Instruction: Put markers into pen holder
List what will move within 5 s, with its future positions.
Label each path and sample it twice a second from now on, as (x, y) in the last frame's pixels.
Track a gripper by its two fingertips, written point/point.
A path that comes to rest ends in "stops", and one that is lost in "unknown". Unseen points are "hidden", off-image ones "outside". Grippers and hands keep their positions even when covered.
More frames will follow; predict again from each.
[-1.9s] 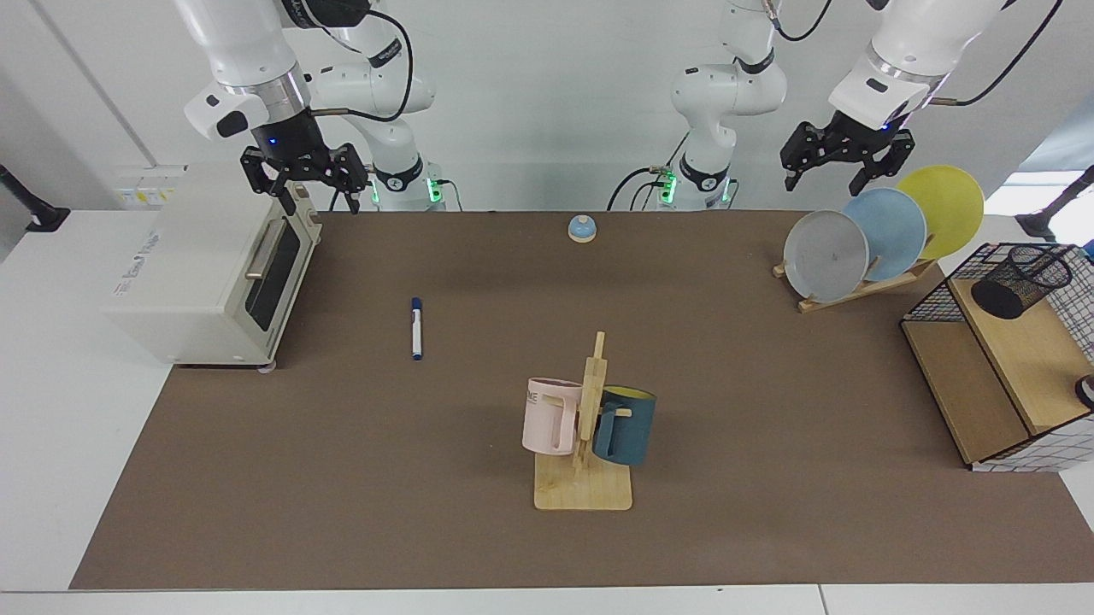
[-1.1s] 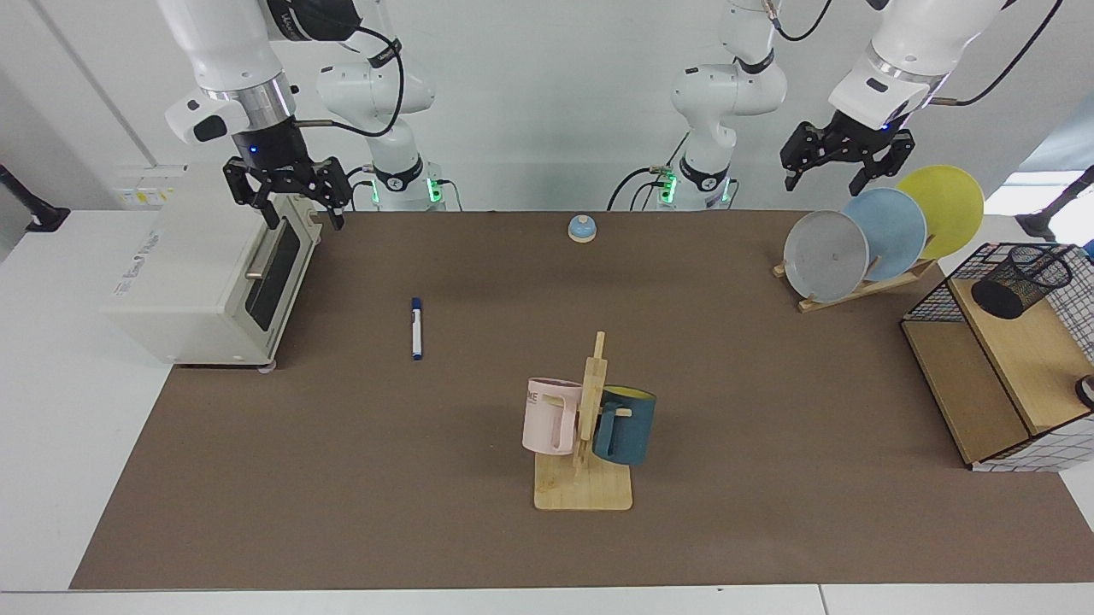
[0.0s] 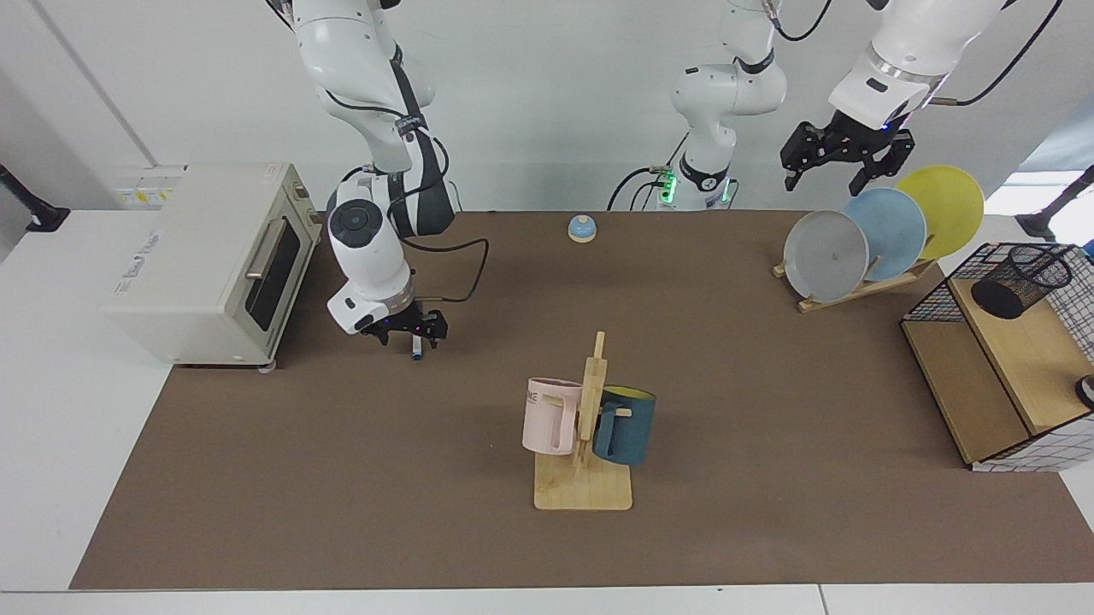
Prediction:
white marker with blue cap: (415, 328) (415, 328) (415, 328) (426, 330) (456, 318) (537, 283) (622, 255) (652, 248) stops
robot's left gripper: (787, 188)/(846, 192) (787, 188)/(846, 192) (787, 188)/(846, 192) (787, 188)/(846, 192) (787, 188)/(846, 192) (787, 188)/(846, 192) (787, 188)/(846, 191) (765, 181)/(825, 187) (717, 164)/(767, 194) (671, 160)/(712, 192) (643, 194)/(683, 229)
robot's right gripper: (387, 342)/(432, 344) (392, 348)/(434, 350) (406, 350)/(424, 351) (415, 352)/(422, 354) (469, 318)/(475, 323) (548, 281)/(551, 288) (606, 269)/(607, 277) (621, 262)/(623, 270) stops

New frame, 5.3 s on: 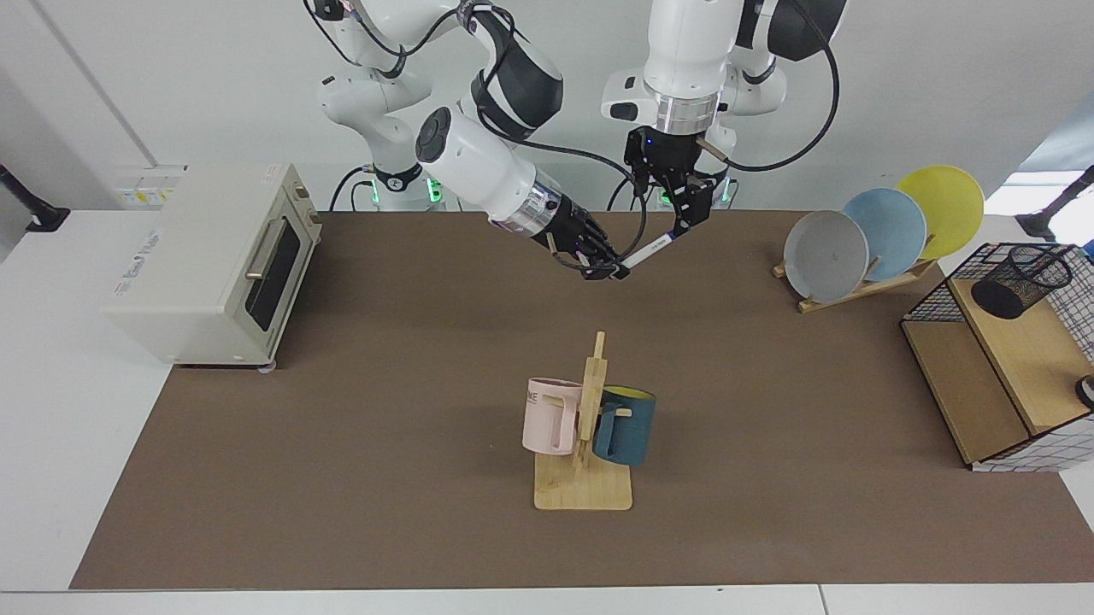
white marker with blue cap: (650, 249) (629, 241) (621, 239) (619, 239) (619, 239) (621, 241) (634, 244) (715, 250) (848, 255) (967, 235) (1044, 226)
robot's left gripper: (641, 199)/(675, 236) (637, 204)/(667, 242) (627, 209)/(656, 246) (616, 219)/(632, 242) (624, 222)/(639, 243) (632, 229)/(638, 237) (645, 230)/(650, 237) (716, 237)/(724, 243) (868, 235)/(877, 242) (982, 212)/(990, 220) (1087, 195)/outside
robot's right gripper: (617, 262)/(619, 269) (597, 255)/(599, 262) (595, 254)/(597, 260) (595, 254)/(597, 260) (595, 253)/(597, 260) (595, 251)/(598, 259) (541, 223)/(569, 247) (397, 229)/(448, 239) (295, 241)/(355, 236) (275, 245)/(335, 246) (267, 247)/(327, 248)

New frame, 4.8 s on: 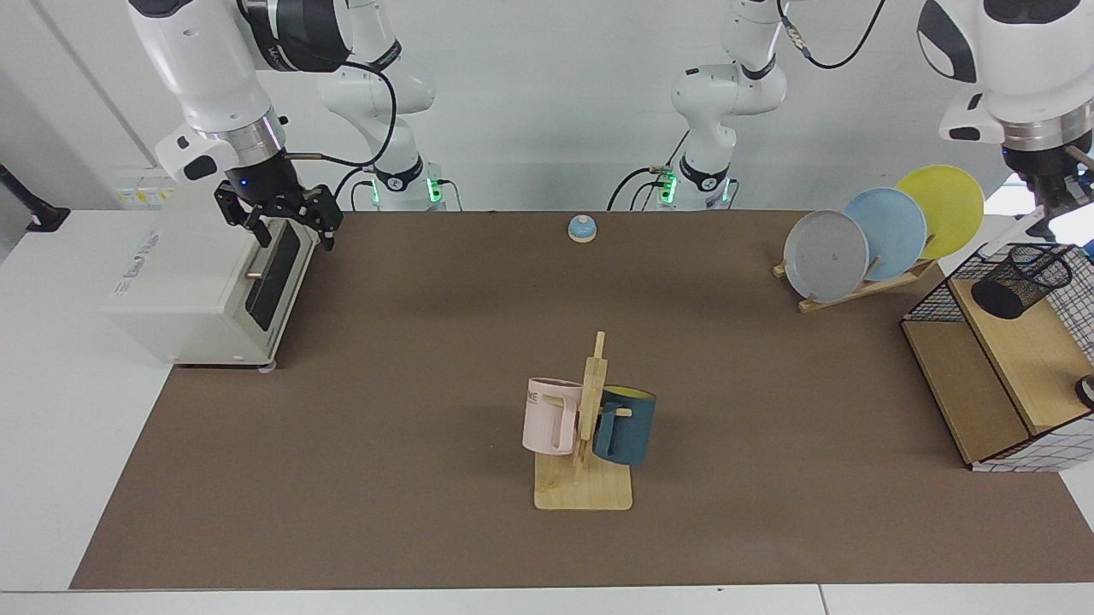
white marker with blue cap: (1020, 229) (1091, 219) hidden (1081, 245) (1061, 257) (1037, 272) stops
robot's left gripper: (1042, 205)/(1050, 214) outside outside outside (1070, 244)/(1077, 252) (1058, 252)/(1065, 260) (1055, 252)/(1063, 261) (1050, 233)/(1089, 269) (1015, 192)/(1070, 225) (869, 201)/(932, 218) (804, 205)/(864, 208)

